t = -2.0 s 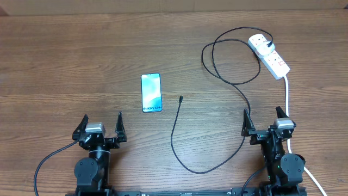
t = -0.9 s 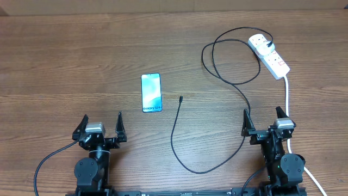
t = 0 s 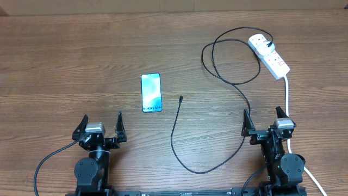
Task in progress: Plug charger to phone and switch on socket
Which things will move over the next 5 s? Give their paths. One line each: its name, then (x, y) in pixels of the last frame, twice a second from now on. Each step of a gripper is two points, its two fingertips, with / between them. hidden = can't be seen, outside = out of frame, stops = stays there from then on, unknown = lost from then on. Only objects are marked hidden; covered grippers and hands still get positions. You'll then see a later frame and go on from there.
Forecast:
robot's left gripper: (88, 116)/(118, 114) (95, 114)/(124, 114) (98, 112)/(125, 134) (91, 82)/(125, 91) (120, 76)/(152, 73) (126, 75)/(156, 70) (134, 81)/(161, 76) (137, 86)/(161, 82) (138, 86)/(163, 83) (124, 85)/(153, 80) (132, 87)/(157, 82)

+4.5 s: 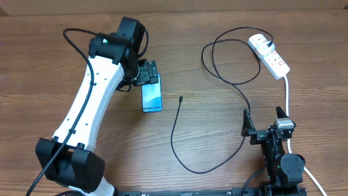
robot's left gripper: (124, 85)/(153, 80) (132, 87)/(157, 82) (136, 87)/(161, 83) (138, 84)/(162, 80) (138, 84)/(162, 81) (138, 90)/(162, 86) (139, 92)/(163, 90) (137, 93)/(160, 90) (139, 93)/(161, 90) stops

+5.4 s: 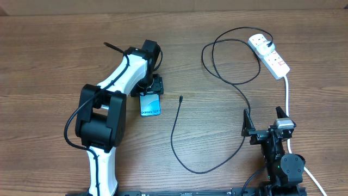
Galaxy smartphone with blue screen: (150, 97) (159, 89) (173, 82) (166, 63) (163, 54) (163, 52) (163, 52) (172, 60) (177, 64) stops
robot's left gripper: (140, 96)/(158, 94) (148, 89)/(166, 85) (168, 86)/(180, 76) (165, 66)/(168, 50) (162, 59)/(161, 42) (162, 58)/(161, 41) (162, 58)/(161, 41) (168, 68)/(172, 53) (173, 72)/(179, 56) stops
robot's right gripper: (247, 110)/(277, 108) (247, 110)/(277, 108) (247, 110)/(277, 108) (247, 110)/(277, 108) (247, 108)/(278, 104) (237, 119)/(266, 95) (209, 71)/(224, 53) (167, 79)/(195, 77) (176, 73)/(197, 76) (181, 73)/(194, 75) (184, 71)/(192, 73)

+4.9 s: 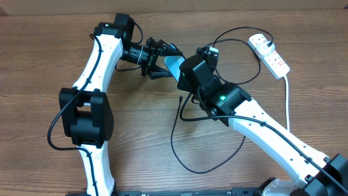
Galaxy smartphone with blue screen: (176, 65) (178, 63) (181, 60) (190, 55) (184, 55) (178, 55) (173, 54) (173, 54) (173, 53) (167, 52) (145, 52)
robot's left gripper: (174, 72)/(180, 56) (174, 72)/(180, 56) (172, 66)/(180, 48) (165, 59)/(171, 42) (169, 59)/(173, 42) (171, 57)/(173, 44) (172, 54)/(173, 45) (172, 53)/(173, 46) (172, 50)/(172, 49) (171, 50)/(171, 50) (139, 51)/(139, 51)
robot's right gripper: (184, 71)/(194, 74) (184, 72)/(184, 72) (187, 68)/(187, 68) (191, 65)/(191, 65) (181, 62)/(181, 63) (179, 59)/(179, 59) (178, 60)/(178, 61) (177, 61)/(177, 61) (177, 59)/(177, 59) (172, 49)/(174, 75) (169, 58)/(191, 73)

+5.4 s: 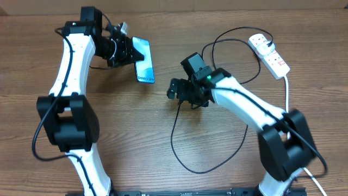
Galaxy smartphone with blue screen: (143, 60) (137, 59) (130, 58) (125, 57) (125, 57) (125, 57) (126, 56) (129, 49) (133, 42) (136, 37) (136, 36)
robot's left gripper: (141, 58)/(141, 58) (125, 52)/(125, 52) (124, 56)/(124, 55) (124, 56)/(124, 56) (124, 56)/(124, 56) (124, 56)/(124, 56) (126, 56)/(126, 56) (133, 44)/(133, 44) (132, 36)/(132, 36) stops
robot's right gripper: (170, 94)/(193, 100) (172, 86)/(194, 90) (174, 95)/(187, 96) (176, 99)/(187, 100) (178, 101)/(185, 102) (180, 101)/(182, 102) (179, 102)/(179, 102) (177, 89)/(177, 89) (160, 95)/(160, 95) (151, 80)/(151, 80) (150, 81)/(150, 81)

